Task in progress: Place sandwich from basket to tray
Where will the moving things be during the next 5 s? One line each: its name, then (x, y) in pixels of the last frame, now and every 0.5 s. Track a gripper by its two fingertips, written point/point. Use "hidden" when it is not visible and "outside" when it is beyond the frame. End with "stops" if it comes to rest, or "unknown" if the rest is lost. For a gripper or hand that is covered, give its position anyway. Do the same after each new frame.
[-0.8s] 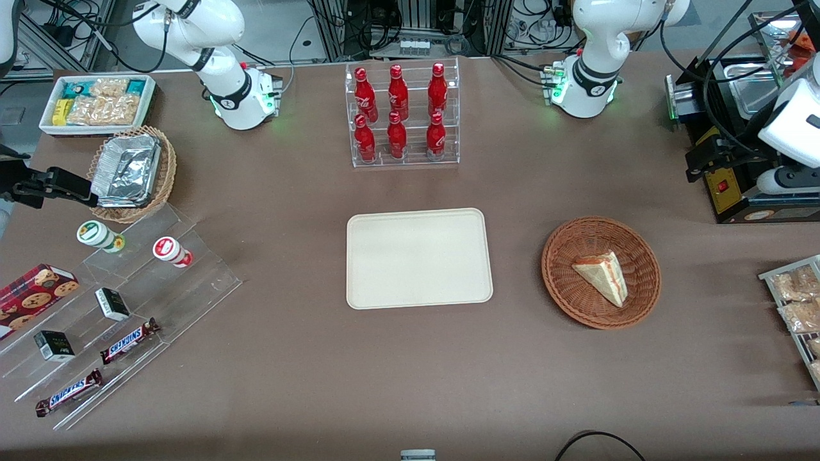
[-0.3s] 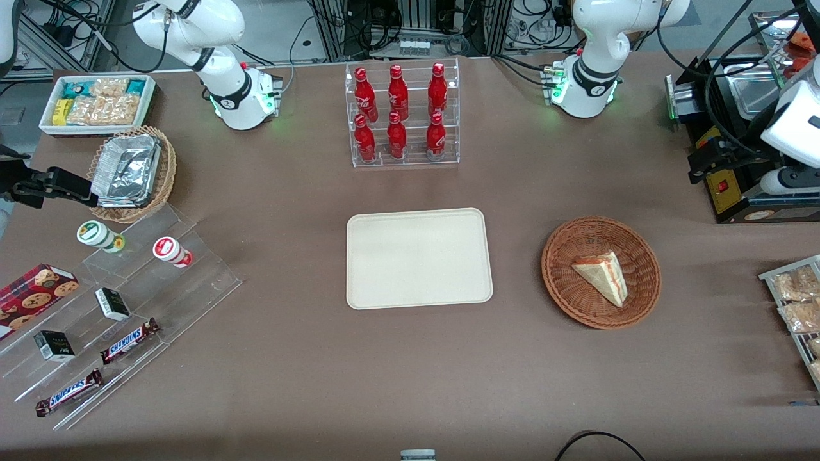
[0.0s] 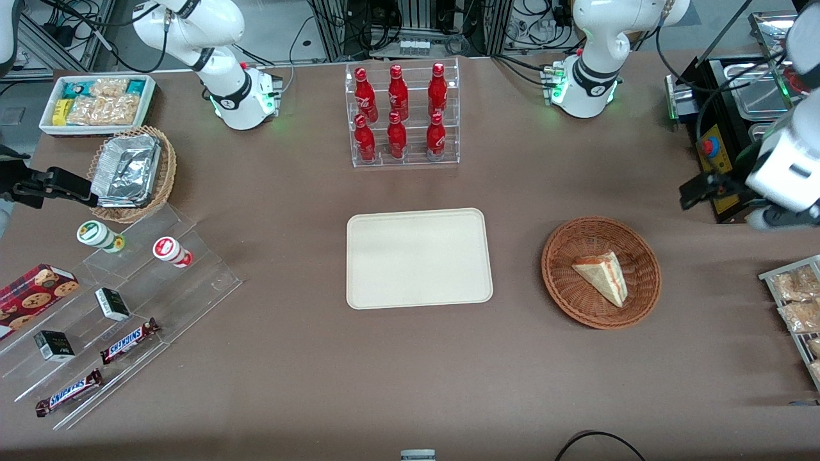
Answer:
triangular sandwich: (603, 277) (603, 277) (603, 277) (603, 277) (605, 279) (610, 279) (571, 262) (497, 253) (443, 257) (421, 259) (419, 259)
gripper: (685, 206)/(736, 199) (642, 262)/(678, 245) (616, 275)/(638, 252) (599, 274)/(619, 252) (595, 275)/(611, 258) (607, 274)/(614, 266) (586, 245)/(593, 241) (483, 224)/(490, 222) (428, 236)/(435, 235) (416, 243)/(422, 242) (413, 246)/(426, 244)

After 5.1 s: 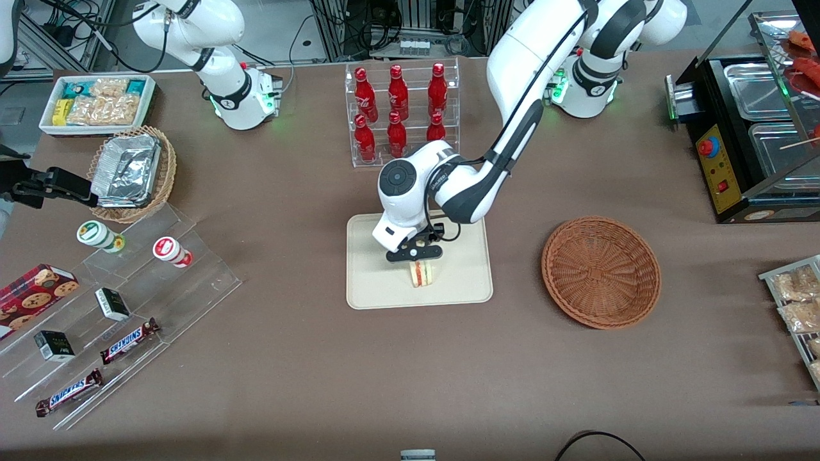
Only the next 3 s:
gripper: (410, 247)/(428, 245) (407, 244)/(443, 238) (472, 232)/(513, 216) (583, 208)/(634, 197) (682, 194)/(736, 191) (678, 189)/(734, 190) (682, 194)/(738, 192)

